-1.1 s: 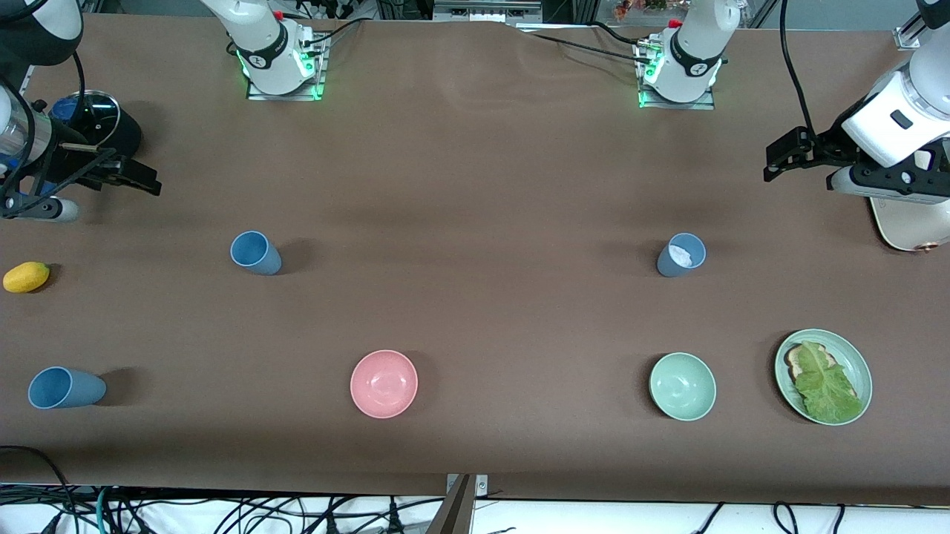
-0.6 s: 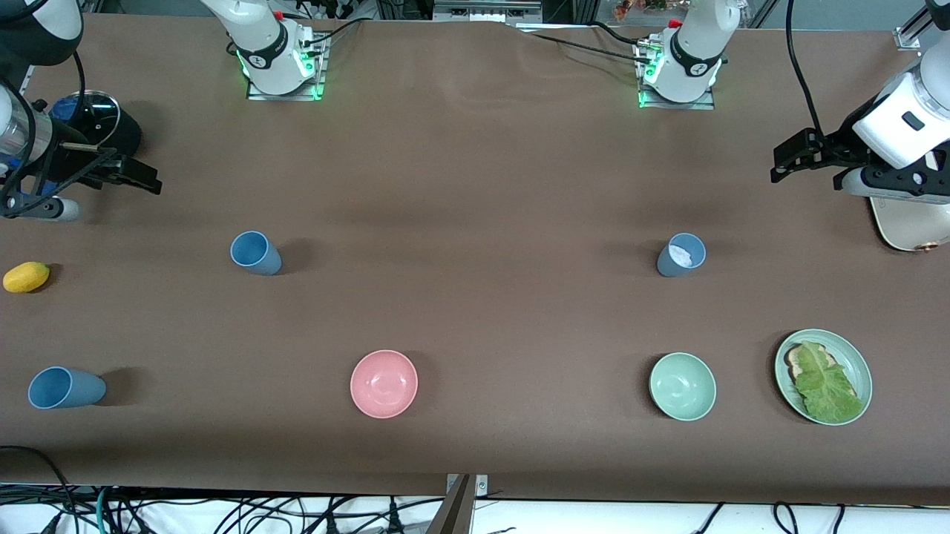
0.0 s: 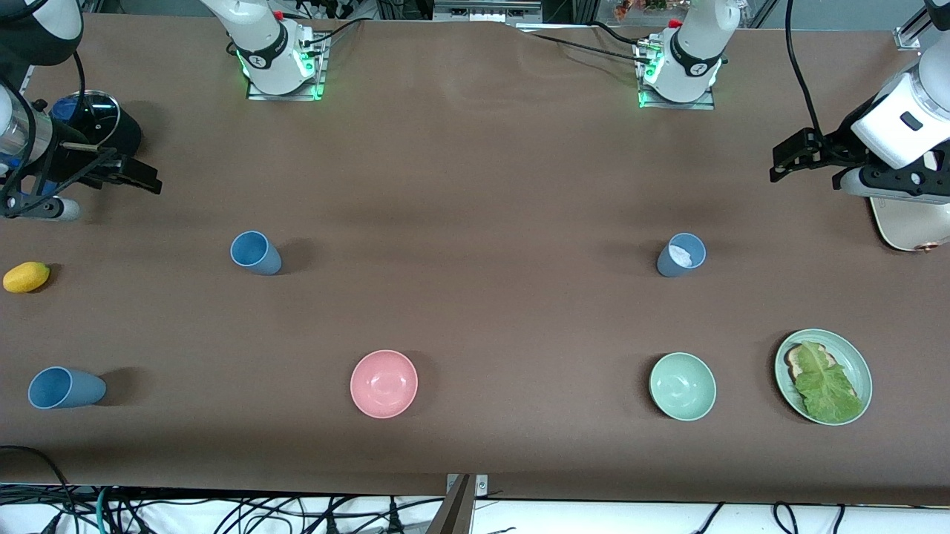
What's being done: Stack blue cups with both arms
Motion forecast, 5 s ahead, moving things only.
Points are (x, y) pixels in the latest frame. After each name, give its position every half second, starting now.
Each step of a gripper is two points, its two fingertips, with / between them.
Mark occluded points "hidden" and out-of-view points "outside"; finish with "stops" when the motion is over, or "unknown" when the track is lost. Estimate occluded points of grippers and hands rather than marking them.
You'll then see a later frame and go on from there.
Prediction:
blue cup: (257, 254) (257, 254) (257, 254) (257, 254) (257, 254) (257, 254) (257, 254) (257, 254) (267, 252) (307, 244) (347, 236)
blue cup with white contents: (681, 255) (681, 255) (681, 255) (681, 255) (681, 255) (681, 255) (681, 255) (681, 255) (668, 255) (611, 254) (554, 253)
robot's left gripper: (774, 176)/(831, 183) (774, 176)/(831, 183) (774, 176)/(831, 183) (773, 173)/(829, 180) (772, 175)/(828, 182) (742, 223)/(789, 228) (699, 257)/(740, 261) (686, 257)/(721, 259) (696, 258)/(703, 259) (656, 259)/(658, 260) (542, 249)/(544, 250)
robot's right gripper: (104, 184)/(157, 189) (104, 184)/(157, 189) (104, 184)/(157, 189) (105, 184)/(158, 189) (118, 191)/(170, 194) (162, 232)/(207, 233) (205, 246)/(244, 247) (221, 248)/(249, 250) (227, 249)/(229, 249) (227, 247)/(229, 247) (273, 242)/(275, 243)

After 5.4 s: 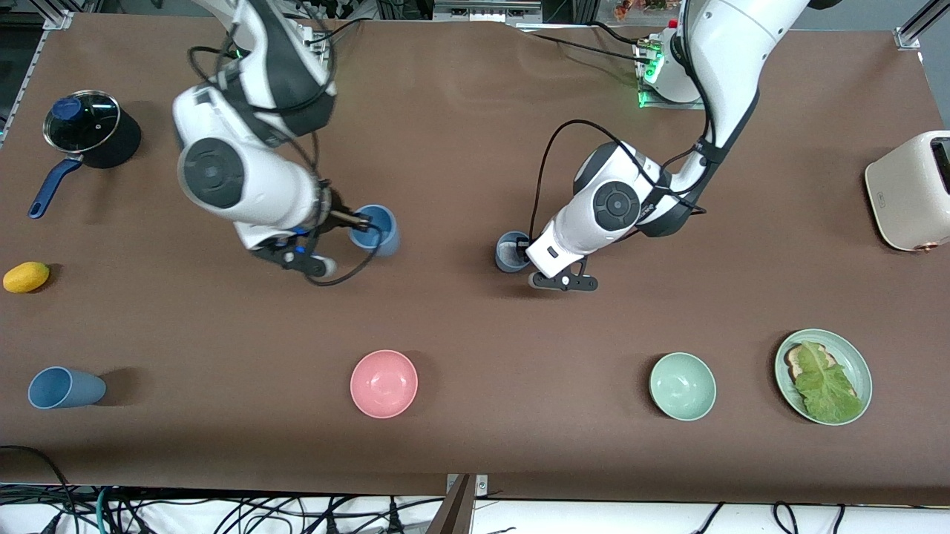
blue cup: (376, 230) (448, 234) (500, 237) (509, 231) (509, 230) (508, 240) stops
robot's left gripper: (527, 255)/(541, 257) (571, 228)/(616, 233) (680, 237)/(729, 251) (713, 222)/(768, 236) (774, 235)/(836, 243) (777, 203)/(837, 210) (773, 199)/(833, 206) stops
robot's right gripper: (350, 222)/(352, 223) (441, 223)/(443, 224) (482, 225)/(484, 225) (495, 216)/(496, 217) (492, 216)/(494, 217) (482, 213)/(501, 224) (409, 231)/(451, 249) (284, 247)/(332, 259) (172, 253)/(217, 264) (126, 195)/(174, 206) (121, 178)/(170, 189)

